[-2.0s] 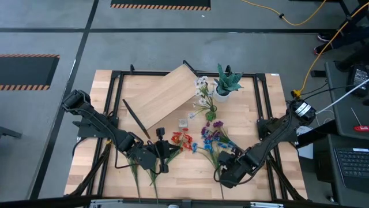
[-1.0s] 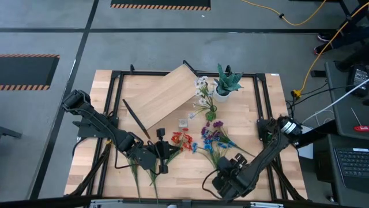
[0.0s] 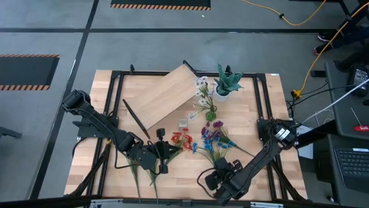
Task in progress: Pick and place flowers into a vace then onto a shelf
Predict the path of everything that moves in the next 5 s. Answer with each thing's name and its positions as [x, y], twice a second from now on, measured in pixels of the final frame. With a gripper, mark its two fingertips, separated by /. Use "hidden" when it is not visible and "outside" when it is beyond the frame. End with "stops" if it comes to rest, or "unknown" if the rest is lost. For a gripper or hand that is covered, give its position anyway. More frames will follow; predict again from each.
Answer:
blue flower bunch: [213, 155] [213, 155] [213, 155] [213, 155] [212, 154] [211, 153] [214, 152] [220, 150] [224, 146] [226, 135] [223, 123]
robot's right gripper: [216, 171]/[222, 167] [217, 172]/[223, 169] [215, 170]/[222, 167] [214, 169]/[220, 166] [213, 166]/[219, 163] [218, 165]/[218, 165] [223, 165]/[223, 165] [228, 163]/[228, 163] [230, 159]/[230, 159] [229, 147]/[229, 147] [231, 130]/[232, 130]

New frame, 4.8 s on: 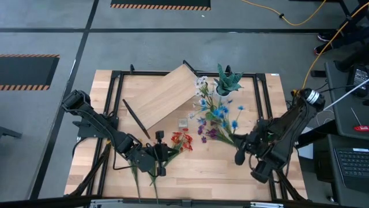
blue flower bunch: [225, 124] [220, 123] [215, 123] [213, 121] [221, 113] [219, 104] [216, 97] [212, 94] [208, 95] [205, 96] [203, 96]
robot's left gripper: [179, 151]/[179, 152] [182, 147]/[182, 148] [183, 145]/[183, 145] [183, 147]/[183, 147] [183, 143]/[183, 143] [180, 129]/[180, 129] [171, 126]/[171, 126] stops
robot's right gripper: [230, 135]/[230, 134] [232, 130]/[232, 130] [225, 135]/[225, 135] [222, 130]/[222, 130] [224, 116]/[224, 116] [222, 111]/[222, 111] [216, 105]/[216, 104] [213, 100]/[213, 100] [210, 100]/[211, 99] [208, 102]/[208, 101] [207, 103]/[208, 100]

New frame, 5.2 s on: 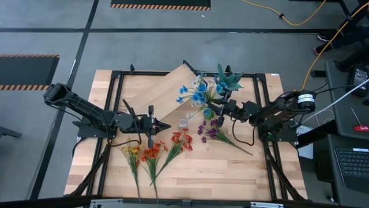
robot's right gripper: [207, 103]/[208, 99] [208, 103]/[210, 99] [213, 105]/[215, 101] [219, 109]/[220, 105] [224, 118]/[224, 116] [231, 129]/[231, 129] [238, 135]/[238, 135] [235, 141]/[236, 136] [230, 145]/[233, 136] [228, 146]/[232, 137] [223, 145]/[227, 137]

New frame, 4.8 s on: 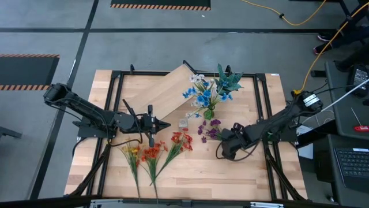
purple flower bunch: [219, 135] [219, 135] [219, 135] [219, 134] [220, 133] [221, 123] [221, 118] [223, 111] [233, 98] [228, 96] [223, 96]
robot's right gripper: [224, 146]/[228, 138] [224, 144]/[227, 136] [225, 142]/[227, 137] [226, 139]/[226, 139] [228, 139]/[228, 138] [228, 129]/[229, 129] [223, 124]/[223, 124] [219, 117]/[219, 117] [224, 102]/[224, 101] [218, 101]/[218, 101] [213, 99]/[213, 99]

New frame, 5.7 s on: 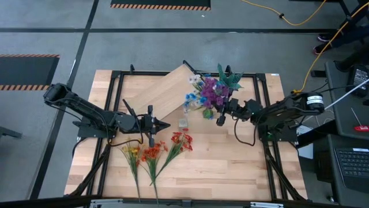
white flower bunch: [199, 94] [198, 92] [198, 90] [198, 90] [198, 91] [198, 91] [198, 91] [198, 91] [198, 90] [198, 88] [200, 85]
robot's right gripper: [209, 100]/[209, 99] [207, 101]/[207, 100] [206, 103]/[206, 102] [206, 107]/[208, 102] [211, 107]/[213, 101] [211, 109]/[212, 103] [210, 110]/[212, 103] [210, 106]/[211, 101] [210, 105]/[210, 105] [209, 107]/[209, 107] [208, 108]/[209, 105]

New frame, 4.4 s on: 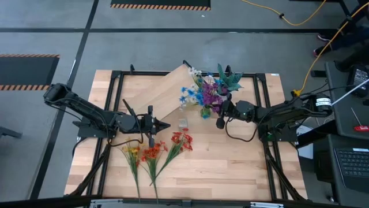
robot's left gripper: [171, 126]/[171, 126] [171, 126]/[171, 126] [171, 126]/[171, 126] [170, 128]/[170, 128] [169, 131]/[169, 131] [169, 144]/[169, 144] [172, 156]/[172, 156] [172, 155]/[172, 156] [170, 157]/[174, 162] [166, 161]/[171, 167] [166, 159]/[171, 163]
robot's right gripper: [209, 107]/[209, 107] [208, 108]/[209, 106] [211, 110]/[213, 104] [218, 109]/[220, 103] [220, 117]/[220, 117] [220, 125]/[220, 125] stops

